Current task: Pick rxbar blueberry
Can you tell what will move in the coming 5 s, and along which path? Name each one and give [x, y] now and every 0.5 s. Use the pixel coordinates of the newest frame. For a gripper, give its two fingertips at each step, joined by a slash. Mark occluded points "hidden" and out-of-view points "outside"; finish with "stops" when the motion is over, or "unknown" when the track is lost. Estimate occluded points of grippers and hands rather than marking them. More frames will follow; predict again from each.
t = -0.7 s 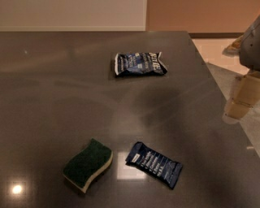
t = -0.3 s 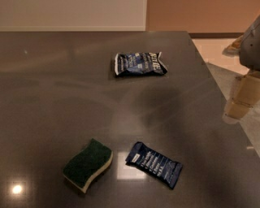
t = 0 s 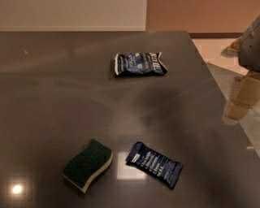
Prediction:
dark blue RXBAR blueberry bar: [154, 165] [154, 165] [154, 165] [154, 165] [154, 165] [154, 165] [154, 165] [154, 164] [153, 162] [155, 157] [162, 140]
robot gripper: [229, 122]/[222, 54] [215, 135]/[206, 67] [200, 152]/[191, 83] [184, 170]/[177, 101] [174, 180]/[169, 113] [168, 186]/[164, 123] [162, 191]/[160, 132] [159, 181]/[155, 149] [159, 178]/[155, 151] [162, 171]/[157, 146] [170, 151]/[163, 130]

